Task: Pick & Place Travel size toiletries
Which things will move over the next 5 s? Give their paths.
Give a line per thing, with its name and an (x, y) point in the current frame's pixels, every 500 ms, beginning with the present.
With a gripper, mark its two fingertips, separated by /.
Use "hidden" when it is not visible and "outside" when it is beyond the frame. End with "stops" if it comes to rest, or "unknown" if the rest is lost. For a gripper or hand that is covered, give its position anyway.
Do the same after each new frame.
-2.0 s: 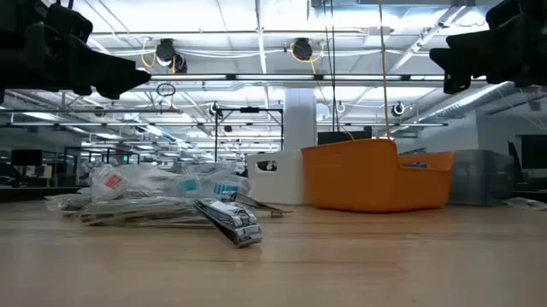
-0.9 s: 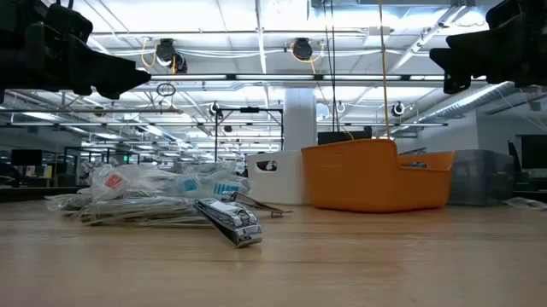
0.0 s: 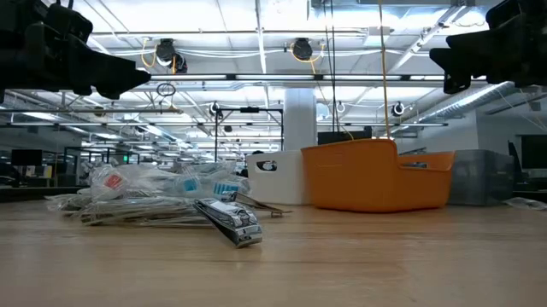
flat white packet: hidden hidden hidden hidden hidden hidden (206, 148) (232, 124) (276, 85) (314, 61) (331, 62)
robot's left gripper: (153, 76)/(139, 67) (153, 76)/(139, 67) (153, 73)/(140, 55) (157, 114)/(157, 99) (192, 153)/(206, 152) (191, 194)/(208, 194) (204, 179)/(205, 179) (248, 66)/(249, 66) (289, 44)/(289, 44) (326, 53)/(327, 53) (335, 55)/(335, 55)
robot's right gripper: (445, 67)/(430, 75) (445, 67)/(430, 75) (445, 67)/(430, 75) (445, 67)/(430, 75) (445, 67)/(430, 75) (445, 67)/(430, 75) (445, 67)/(430, 75) (444, 40)/(429, 52) (424, 53)/(417, 65) (395, 79)/(393, 96) (357, 53)/(355, 73)

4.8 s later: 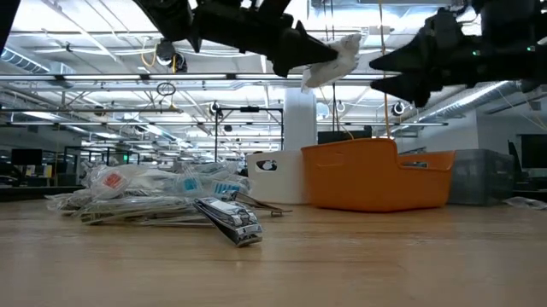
flat white packet: (332, 61) (331, 64) (333, 65) (342, 82) (348, 95) hidden hidden hidden hidden hidden hidden
robot's left gripper: (336, 53)/(336, 54) (335, 57)/(335, 58) (335, 57)/(335, 58) (318, 34)/(330, 39) (248, 32)/(261, 31) (220, 92)/(232, 91) (219, 94)/(231, 94) (221, 104)/(229, 102) (141, 145)/(150, 148) (128, 169)/(125, 179) (130, 184)/(127, 189)
robot's right gripper: (369, 64)/(370, 82) (338, 51)/(338, 69) (336, 60)/(336, 66) (337, 69)/(337, 69) (364, 116)/(365, 116) (379, 147)/(380, 147) (369, 143)/(380, 142) (360, 127)/(371, 131) (357, 92)/(362, 102) stops

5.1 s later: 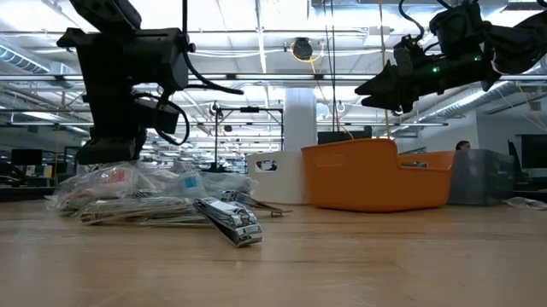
bag of cotton balls: (145, 182) (192, 136) (238, 89) (297, 40) (331, 34) (341, 40) (344, 45) (350, 59) (367, 94) (381, 127) (386, 143)
robot's left gripper: (129, 185)/(129, 186) (163, 154)/(163, 155) (218, 87)/(218, 87) (280, 34)/(280, 34) (312, 45)/(312, 45) (322, 50)/(322, 50) (322, 49)/(322, 49) (304, 26)/(309, 16) (244, 52)/(250, 42) (210, 100)/(224, 101) (211, 100)/(224, 101)
robot's right gripper: (356, 92)/(361, 102) (357, 94)/(361, 104) (354, 88)/(356, 99) (357, 73)/(351, 85) (360, 36)/(349, 50) (359, 36)/(349, 49) (346, 48)/(344, 51) (346, 53)/(345, 55) (367, 85)/(367, 86) (391, 132)/(393, 132) (388, 152)/(391, 151)

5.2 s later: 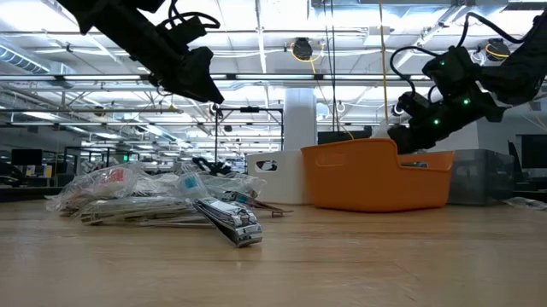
white printed packet: (135, 186) (135, 186) (135, 186) (135, 186) (134, 187) (133, 184) (163, 141) (235, 82) (304, 75) (338, 73) (341, 74)
robot's left gripper: (211, 101)/(224, 101) (211, 101)/(225, 101) (208, 105)/(220, 106) (158, 154)/(173, 151) (108, 180)/(128, 180) (108, 191)/(119, 193) (134, 146)/(134, 146) (247, 65)/(247, 65) (311, 71)/(311, 71) (334, 72)/(334, 72) (334, 73)/(334, 73)
robot's right gripper: (386, 151)/(392, 149) (379, 149)/(395, 148) (357, 97)/(359, 109) (369, 55)/(358, 75) (368, 57)/(358, 77) (368, 62)/(358, 82) (365, 66)/(357, 85) (357, 70)/(353, 85) (353, 62)/(351, 76) (354, 55)/(351, 70) (353, 61)/(352, 65)

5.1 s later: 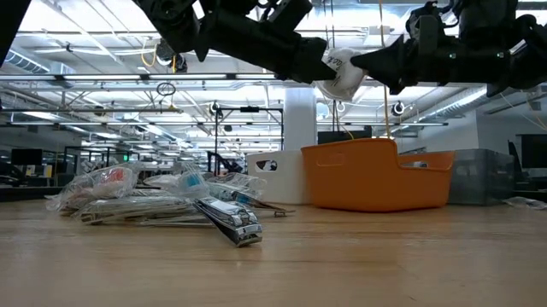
white printed packet: (341, 74) (342, 75) (357, 103) (372, 130) (381, 147) hidden hidden hidden hidden hidden hidden
silver nail clipper: (229, 222) (229, 222) (229, 222) (229, 222) (229, 222) (229, 222) (229, 222) (229, 222) (231, 224) (236, 229) (240, 234)
wrapped blue toothbrush: (178, 185) (178, 185) (178, 185) (178, 185) (178, 185) (178, 185) (178, 185) (178, 185) (180, 185) (185, 184) (190, 183)
robot's left gripper: (334, 73)/(334, 73) (326, 73)/(333, 73) (232, 54)/(243, 48) (193, 86)/(204, 79) (194, 89)/(205, 82) (194, 90)/(205, 82) (204, 94)/(208, 80) (144, 163)/(134, 150) (101, 165)/(72, 154) (129, 200)/(98, 197) (139, 213)/(117, 215)
robot's right gripper: (352, 62)/(352, 64) (352, 64)/(352, 65) (365, 67)/(365, 67) (383, 118)/(384, 117) (374, 138)/(379, 136) (373, 132)/(388, 127) (361, 108)/(373, 109) (360, 109)/(370, 113) (359, 111)/(369, 116) stops

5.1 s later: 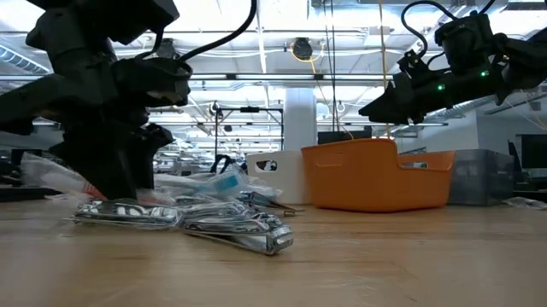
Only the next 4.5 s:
wrapped red toothbrush: (96, 187) (133, 110) (138, 80) (92, 128) (95, 150) (100, 190) (109, 182) (184, 118) (297, 20) (329, 27)
wrapped round compact: (111, 201) (155, 135) (161, 116) (108, 172) (107, 183) (115, 200) stops
wrapped blue toothbrush: (191, 182) (199, 183) (203, 183) stops
robot's left gripper: (137, 213)/(121, 215) (174, 141)/(173, 140) (183, 77)/(183, 76) (139, 154)/(139, 152) (156, 169)/(158, 166) (163, 188)/(166, 185) (170, 186)/(171, 185) (235, 52)/(235, 52) outside outside
robot's right gripper: (360, 112)/(368, 118) (360, 112)/(368, 118) (360, 113)/(368, 119) (360, 112)/(368, 118) (360, 112)/(368, 118) (360, 112)/(368, 118) (360, 112)/(368, 118) (360, 111)/(368, 117) (351, 52)/(349, 67) (324, 40)/(319, 56)

